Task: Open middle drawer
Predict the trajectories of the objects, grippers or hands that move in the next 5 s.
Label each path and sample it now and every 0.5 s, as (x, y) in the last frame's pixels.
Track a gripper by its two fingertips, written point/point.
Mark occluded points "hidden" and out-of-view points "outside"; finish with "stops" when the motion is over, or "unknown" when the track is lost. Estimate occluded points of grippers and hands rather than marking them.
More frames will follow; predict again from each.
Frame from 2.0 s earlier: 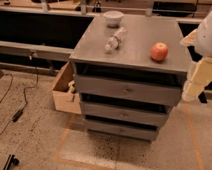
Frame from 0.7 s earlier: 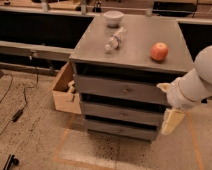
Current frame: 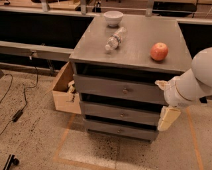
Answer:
robot gripper: (156, 82)/(161, 129) (157, 97)/(161, 138) (154, 106)/(158, 143) (150, 111)/(154, 146) (145, 112)/(151, 145) (146, 110)/(150, 141) (147, 107)/(151, 138) (148, 106)/(151, 135) (148, 105)/(150, 134) (148, 107)/(149, 133) (148, 109)/(147, 129)

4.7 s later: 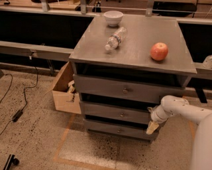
robot gripper: (148, 108)/(148, 133) (148, 109)/(147, 126) (147, 110)/(146, 120) (147, 111)/(146, 120) (147, 113)/(146, 122) (147, 115)/(146, 124) (145, 117)/(147, 133) (143, 118)/(149, 144) (142, 121)/(151, 149) (143, 121)/(152, 150) (146, 115)/(152, 148)

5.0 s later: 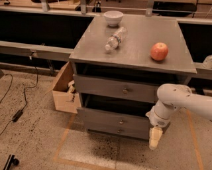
gray wooden drawer with knob: (123, 116) (123, 116) (123, 116) (123, 116) (123, 116) (123, 116) (122, 118) (122, 121) stops
robot gripper: (146, 115)/(152, 148) (146, 113)/(151, 146) (146, 112)/(150, 144) (146, 113)/(150, 144) (146, 116)/(149, 141) (147, 117)/(148, 133) (147, 123)/(148, 131) (147, 128)/(148, 133) (146, 129)/(147, 134) (145, 129)/(145, 134) (145, 128)/(145, 131)

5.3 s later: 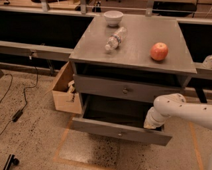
gray wooden drawer with knob: (122, 121) (122, 121) (122, 121) (122, 121) (122, 121) (122, 122) (122, 123) (121, 125) (121, 127) (121, 128) (121, 129)
robot gripper: (144, 126)/(146, 129) (145, 126)/(146, 129) (145, 126)/(146, 129) (144, 126)/(146, 129) (144, 126)/(145, 129) (143, 127)/(145, 130) (142, 129)/(144, 132) (142, 134)/(144, 136) (142, 137)/(144, 139) (142, 140)/(144, 142) (142, 141)/(144, 144)

